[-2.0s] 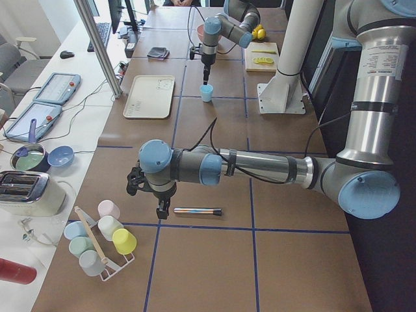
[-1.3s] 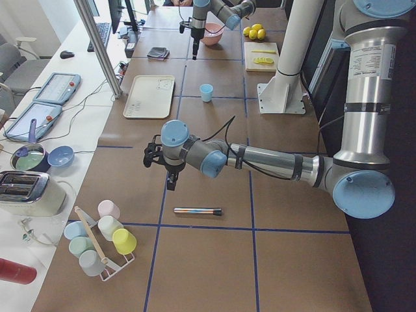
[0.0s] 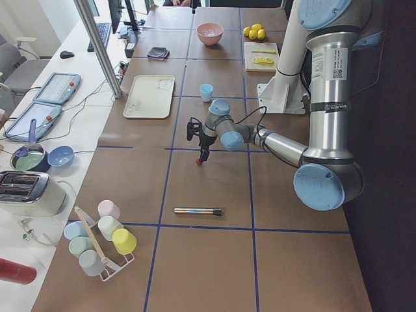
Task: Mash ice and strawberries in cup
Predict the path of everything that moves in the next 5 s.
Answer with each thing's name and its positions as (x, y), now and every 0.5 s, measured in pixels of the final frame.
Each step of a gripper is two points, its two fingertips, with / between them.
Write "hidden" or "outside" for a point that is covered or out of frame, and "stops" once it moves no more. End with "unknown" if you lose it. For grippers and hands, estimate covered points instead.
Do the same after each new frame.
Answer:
red strawberry: (199, 162) (199, 162) (199, 162) (199, 162) (199, 162) (199, 162) (199, 146) (199, 123) (199, 102) (200, 93) (202, 85)
robot's left gripper: (200, 161)/(200, 147) (199, 167)/(199, 152) (199, 168)/(199, 154) (198, 168)/(198, 155) (198, 168)/(198, 156) (198, 167)/(198, 157) (198, 161)/(199, 157) (200, 137)/(200, 132) (199, 100)/(198, 96) (197, 82)/(196, 78) (200, 82)/(199, 78)
robot's right gripper: (195, 17)/(193, 11) (197, 14)/(195, 8) (197, 14)/(195, 8) (197, 14)/(195, 8) (197, 14)/(195, 8) (197, 13)/(195, 8) (197, 13)/(195, 8) (199, 11)/(197, 6) (204, 8)/(202, 3) (209, 7)/(207, 2) (211, 7)/(210, 3)

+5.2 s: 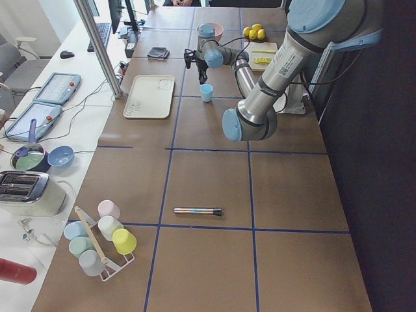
robot's left gripper: (202, 84)/(201, 80) (204, 85)/(203, 81) (204, 85)/(203, 81) (205, 87)/(203, 78) (205, 87)/(203, 76) (195, 96)/(195, 83) (182, 132)/(186, 118) (178, 175)/(183, 157) (176, 204)/(180, 185) (175, 216)/(178, 197) (177, 220)/(178, 201)
robot's right gripper: (211, 7)/(210, 3) (211, 7)/(210, 3) (211, 7)/(210, 3) (211, 7)/(210, 3) (211, 7)/(210, 3) (211, 7)/(209, 2) (207, 7)/(205, 3) (204, 7)/(203, 3) stops

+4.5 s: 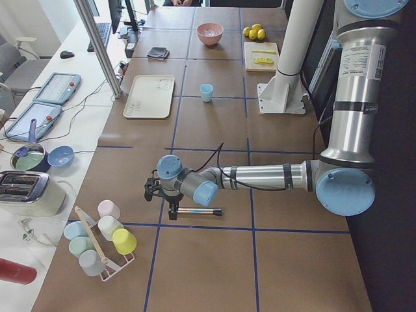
steel muddler with black tip: (198, 211) (198, 211) (198, 211) (198, 211) (198, 211) (198, 211) (197, 209) (194, 198) (185, 161) (175, 124) (183, 99)
robot's left gripper: (175, 216)/(178, 197) (177, 220)/(178, 201) (180, 221)/(182, 202) (183, 222)/(185, 203) (185, 220)/(187, 202) (185, 217)/(187, 203) (186, 214)/(187, 208) (184, 205)/(185, 199) (179, 167)/(181, 162) (163, 121)/(166, 116) (166, 89)/(169, 85)

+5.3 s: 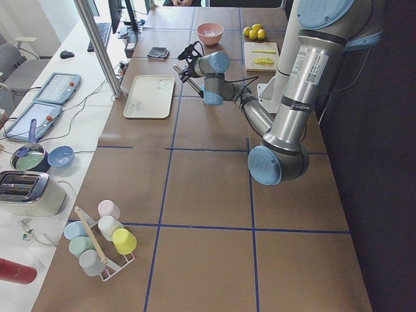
steel muddler with black tip: (189, 82) (197, 72) (202, 65) (201, 65) (200, 66) (200, 66) (200, 67) (200, 70) (200, 72) (200, 75) (200, 77)
robot's left gripper: (180, 76)/(183, 72) (195, 61)/(199, 57) (195, 58)/(198, 54) (190, 58)/(194, 54) (194, 57)/(197, 54) (192, 60)/(196, 57) (194, 61)/(198, 58) (196, 63)/(199, 60) (195, 64)/(199, 61) (194, 67)/(198, 64) (195, 70)/(198, 68)

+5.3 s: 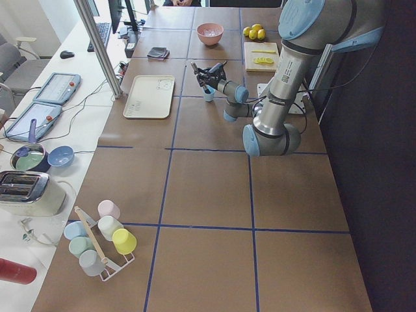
steel muddler with black tip: (201, 79) (201, 71) (201, 63) (192, 59) (177, 67) (170, 88) (173, 115) (175, 142) (180, 167) (188, 190) (193, 199)
robot's left gripper: (195, 72)/(198, 69) (195, 69)/(198, 66) (195, 57)/(199, 54) (187, 47)/(191, 44) (167, 58)/(171, 55) (155, 86)/(158, 81) (152, 113)/(153, 107) (160, 145)/(159, 139) (170, 177)/(170, 171) (175, 198)/(175, 193) (182, 204)/(182, 198)

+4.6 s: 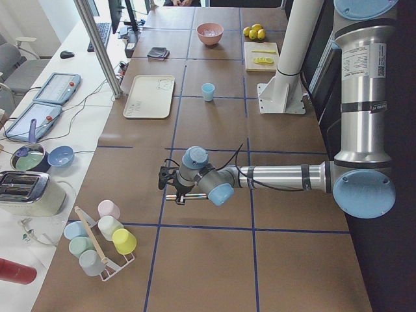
steel muddler with black tip: (190, 196) (194, 200) (197, 204) (201, 208) (201, 211) stops
robot's left gripper: (178, 201)/(178, 195) (183, 205)/(183, 199) (186, 209)/(187, 204) (188, 212)/(189, 206) (188, 214)/(189, 208) (188, 218)/(190, 203) (189, 211)/(193, 193) (175, 206)/(183, 188) (173, 220)/(180, 198) (173, 226)/(180, 203) (176, 234)/(181, 210)

